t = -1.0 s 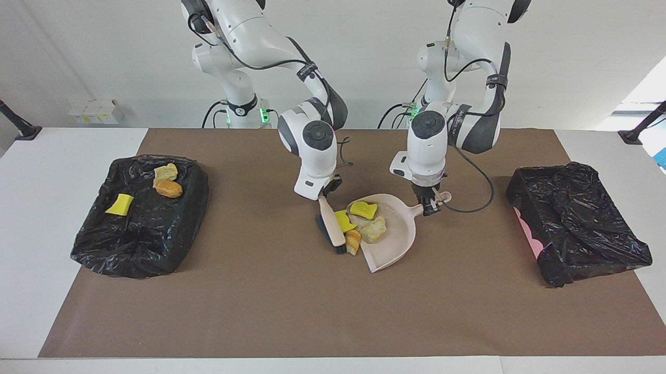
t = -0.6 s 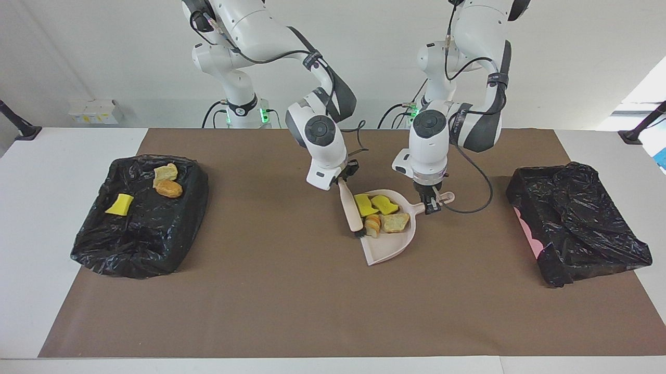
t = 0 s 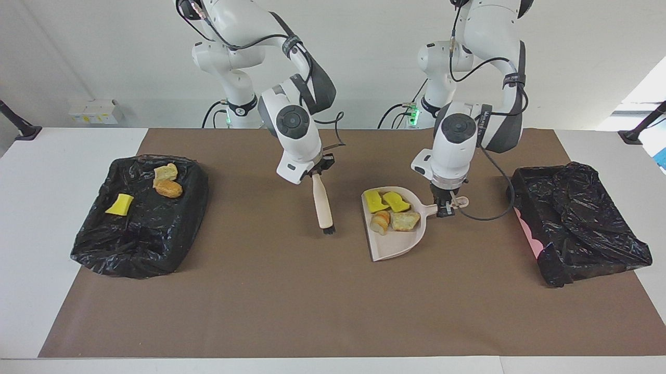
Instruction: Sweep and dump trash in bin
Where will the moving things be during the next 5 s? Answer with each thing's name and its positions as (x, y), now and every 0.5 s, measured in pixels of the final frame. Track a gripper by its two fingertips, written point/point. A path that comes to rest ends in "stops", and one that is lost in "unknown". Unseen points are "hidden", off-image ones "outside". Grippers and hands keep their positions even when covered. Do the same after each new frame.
beige hand brush: (323, 203) (320, 199) (345, 166) (351, 164) (352, 164) (351, 162) (350, 157) stops
pale pink dustpan: (396, 221) (404, 220) (550, 204) (599, 196) (623, 189) (637, 182) (621, 173) (556, 191) (504, 212) (453, 235) (407, 246)
yellow sponge piece: (375, 201) (383, 199) (511, 186) (551, 183) (559, 185) (560, 186) (561, 185) hidden (561, 185) stops
yellow sponge piece: (395, 201) (403, 201) (534, 182) (576, 176) (588, 176) (583, 184) (586, 188) hidden (584, 187) stops
pale bread chunk: (405, 220) (412, 220) (554, 199) (598, 191) (602, 191) (592, 201) (592, 208) hidden (591, 207) stops
small golden pastry: (380, 221) (388, 220) (529, 206) (571, 201) (571, 207) (569, 208) (569, 208) hidden (569, 208) stops
robot's left gripper: (438, 208)/(441, 216) (507, 198)/(512, 207) (590, 176)/(599, 183) (649, 162)/(659, 168) outside outside outside (587, 155)/(598, 161) (498, 179)/(508, 184) (419, 199)/(429, 201) (377, 208)/(387, 208)
robot's right gripper: (311, 175)/(319, 173) (321, 155)/(329, 155) (338, 140)/(345, 140) (344, 142)/(351, 141) (344, 143)/(350, 142) (337, 139)/(355, 139) (328, 130)/(355, 131) (295, 138)/(327, 137) (238, 147)/(272, 142) (203, 145)/(239, 144) (171, 147)/(208, 146)

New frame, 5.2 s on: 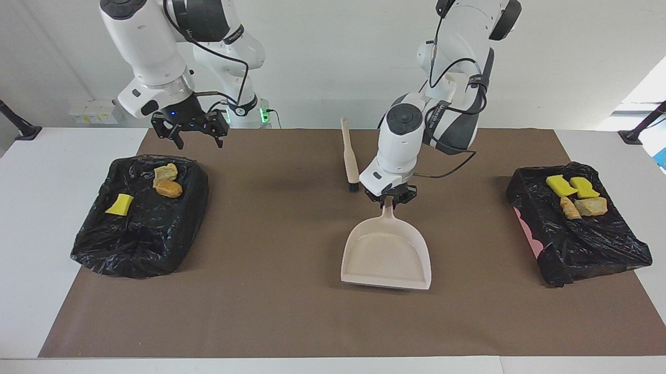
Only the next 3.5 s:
pale pink dustpan: (386, 251) (356, 250) stops
robot's left gripper: (366, 208)/(376, 208) (351, 212)/(360, 212) (346, 212)/(366, 212) (371, 207)/(402, 206) (433, 174)/(467, 176) (488, 136)/(526, 140) (507, 116)/(547, 121) (505, 115)/(545, 119)

